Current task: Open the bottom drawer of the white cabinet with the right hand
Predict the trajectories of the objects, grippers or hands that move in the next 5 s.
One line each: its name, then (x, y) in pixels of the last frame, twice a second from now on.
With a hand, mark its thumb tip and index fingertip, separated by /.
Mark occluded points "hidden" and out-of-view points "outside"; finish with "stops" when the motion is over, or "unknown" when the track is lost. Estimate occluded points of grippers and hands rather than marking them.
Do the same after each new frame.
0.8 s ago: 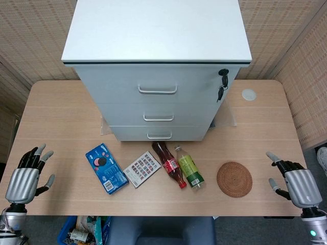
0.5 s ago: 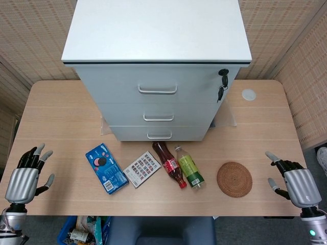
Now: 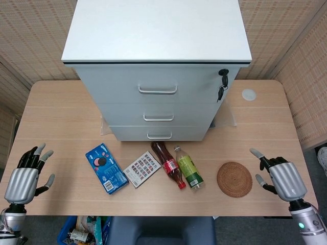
white cabinet drawer with handle: (159, 115) (159, 115) (159, 115) (159, 115) (159, 115) (159, 115) (159, 117) (159, 122) (159, 130) (159, 135) (159, 142)
left robot hand: (54, 174)/(53, 151) (52, 175)/(51, 151) (51, 175)/(50, 151) (50, 176)/(49, 152) (50, 177)/(50, 153) (50, 177)/(49, 153) (49, 178)/(49, 155) stops
right robot hand: (256, 175)/(250, 149) (221, 163)/(210, 142) (202, 158)/(191, 140) (185, 154)/(174, 138) (178, 152)/(168, 136) (176, 150)/(165, 137) (175, 153)/(165, 139) (176, 158)/(165, 145) (177, 166)/(166, 154) (179, 173)/(167, 161) (180, 181)/(167, 170)

